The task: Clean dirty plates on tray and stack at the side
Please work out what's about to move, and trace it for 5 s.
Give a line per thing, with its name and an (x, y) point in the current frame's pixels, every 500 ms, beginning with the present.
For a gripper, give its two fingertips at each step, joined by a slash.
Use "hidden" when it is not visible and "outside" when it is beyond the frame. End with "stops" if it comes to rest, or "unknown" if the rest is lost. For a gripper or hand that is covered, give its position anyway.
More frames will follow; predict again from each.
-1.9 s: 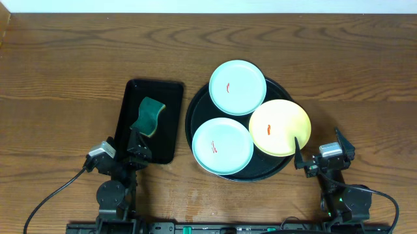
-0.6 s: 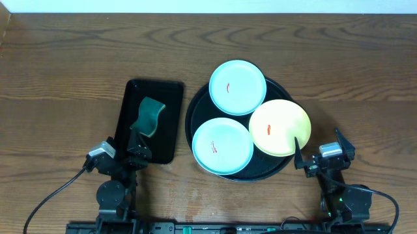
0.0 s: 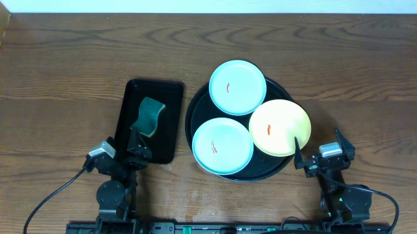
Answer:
green and yellow sponge: (148, 117) (148, 117) (148, 117) (148, 117) (148, 117) (148, 117) (148, 117) (148, 117) (150, 118) (146, 125) (147, 127)
black rectangular tray: (149, 121) (149, 121) (149, 121) (149, 121) (149, 121) (149, 121) (149, 121) (149, 121) (149, 121) (144, 129) (144, 129)
robot's left gripper: (112, 138)/(134, 129) (112, 138)/(134, 129) (112, 138)/(134, 129) (135, 135)/(155, 132) (124, 130)/(149, 126) (127, 142)/(154, 132) (130, 129)/(153, 123) (136, 118)/(152, 116) (149, 119)/(151, 119) (140, 121)/(142, 120) (143, 123)/(145, 123)
robot's right gripper: (296, 138)/(333, 129) (296, 138)/(333, 129) (296, 138)/(333, 129) (285, 143)/(319, 129) (288, 141)/(323, 122) (279, 124)/(306, 114) (257, 138)/(280, 131) (247, 139)/(272, 129) (246, 133)/(271, 122) (250, 137)/(271, 133) (243, 159)/(257, 157)

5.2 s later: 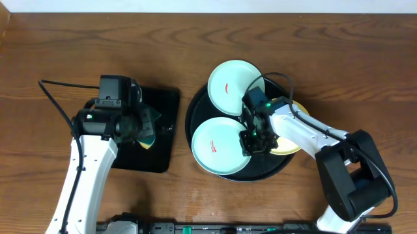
green and yellow sponge: (147, 127) (153, 127) (165, 125) (186, 126) (204, 129) (217, 131) (216, 130) (218, 128) (232, 130) (215, 131) (195, 125)
light blue plate: (222, 146) (219, 140) (223, 133) (225, 133) (226, 133) (226, 133) (224, 131) (224, 128) (228, 126) (225, 126) (224, 127)
light blue plate: (237, 88) (237, 87) (246, 81) (246, 81) (246, 81) (247, 81) (250, 81) (256, 81) (263, 81) stops
yellow plate: (280, 126) (280, 126) (285, 124) (289, 122) (291, 121) (291, 121) (288, 125) (287, 130) stops
robot's left gripper: (144, 126)/(146, 126) (151, 126)/(153, 126) (162, 125)/(165, 124) (173, 123)/(175, 123) (211, 129)/(213, 129) (222, 134)/(224, 134) (200, 131)/(202, 131) (218, 121)/(219, 120) (237, 133)/(239, 132) (208, 131)/(210, 131) (186, 122)/(188, 121)
robot's right gripper: (244, 154)/(251, 153) (247, 137)/(247, 137) (252, 134)/(252, 134) (253, 128)/(253, 128) (253, 127)/(253, 127) (253, 127)/(253, 127) (251, 128)/(251, 128) (255, 128)/(255, 128) (256, 127)/(256, 127) (253, 129)/(253, 129) (253, 130)/(253, 130)

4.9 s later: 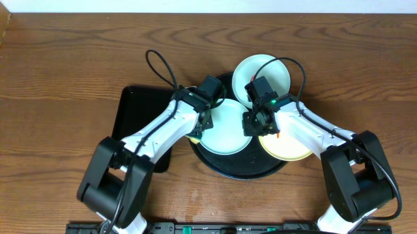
green and yellow sponge: (199, 126) (176, 123) (143, 128) (151, 132) (154, 137) stops
light blue plate: (224, 127) (226, 126) (230, 118) (222, 105) (192, 91) (172, 92) (153, 93) (142, 94) (142, 94) (163, 109) (239, 110)
robot's left gripper: (189, 124)/(191, 123) (165, 116)/(167, 115) (139, 128)/(140, 127) (132, 133)/(151, 123) (124, 127)/(147, 116) (118, 131)/(143, 122) stops
robot's right gripper: (252, 129)/(252, 129) (254, 130)/(254, 130) (256, 102)/(256, 102) (252, 98)/(252, 98) (213, 79)/(213, 79) (165, 91)/(165, 91) (165, 83)/(165, 83) (164, 78)/(164, 78) (164, 77)/(164, 77) (178, 91)/(178, 91) (265, 69)/(265, 69)

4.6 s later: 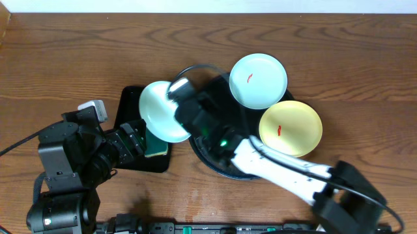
light blue plate: (167, 112) (257, 109) (347, 107) (358, 117) stops
robot's left gripper: (117, 131)/(143, 122) (117, 131)/(143, 122) (117, 131)/(143, 122) (117, 131)/(143, 122) (116, 131)/(142, 123) (114, 136)/(140, 125) stops
robot's right gripper: (188, 93)/(188, 93) (297, 74)/(297, 74) (391, 120)/(391, 120) (379, 141)/(379, 141) (367, 109)/(377, 121) (266, 112)/(276, 110) (193, 151)/(203, 143) (200, 153)/(208, 148) (249, 141)/(255, 140) (255, 162)/(260, 161) (254, 160)/(255, 160)

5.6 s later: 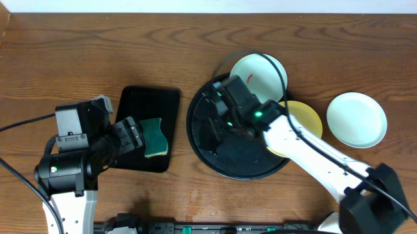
green and yellow sponge: (154, 137) (154, 137) (154, 137) (154, 137) (154, 137) (154, 137) (154, 137) (154, 137) (156, 137) (167, 136) (176, 135)
black rectangular tray: (144, 129) (144, 129) (144, 129) (144, 129) (144, 129) (144, 129) (144, 129) (144, 129) (146, 128) (156, 127) (166, 126)
round black tray: (243, 125) (243, 125) (245, 125) (249, 125) (251, 125) (253, 125) stops
light blue plate: (258, 81) (258, 81) (261, 82) (266, 82) (269, 82) stops
yellow plate: (291, 129) (291, 129) (293, 131) (297, 132) (300, 132) stops
robot's left gripper: (115, 138)/(140, 127) (115, 138)/(140, 127) (115, 139)/(140, 128) (115, 139)/(140, 129) (115, 140)/(140, 129) (130, 137)/(156, 132) (161, 132)/(178, 132) (170, 136)/(178, 136) (175, 134)/(176, 134) (184, 132)/(185, 132) (195, 132)/(196, 132)
robot's right gripper: (210, 126)/(216, 123) (182, 124)/(190, 121) (186, 118)/(191, 116) (192, 116)/(196, 115) (196, 120)/(203, 117) (210, 101)/(224, 97) (252, 105)/(270, 103) (254, 111)/(273, 108) stops

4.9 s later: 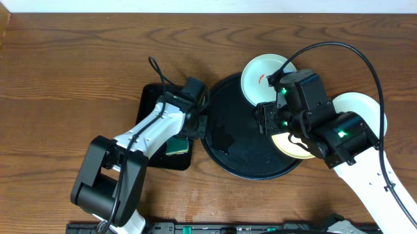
yellow plate: (302, 131) (302, 131) (302, 131) (302, 131) (302, 131) (302, 131) (304, 130) (287, 131) (267, 134) (251, 140) (251, 140)
robot's left gripper: (194, 132)/(195, 132) (196, 128)/(197, 128) (190, 124)/(207, 123) (153, 119)/(176, 117) (137, 127)/(160, 123) (138, 125)/(162, 121) (138, 124)/(162, 120) (138, 126)/(161, 122) (138, 126)/(161, 122) (144, 127)/(167, 123) (154, 129)/(176, 126)
robot's right gripper: (255, 112)/(273, 109) (255, 112)/(274, 109) (255, 113)/(274, 110) (267, 110)/(286, 109) (299, 120)/(314, 124) (330, 135)/(342, 140) (331, 142)/(332, 143) (328, 143)/(328, 143) (286, 142)/(286, 142) (279, 135)/(284, 135) (275, 138)/(279, 139)

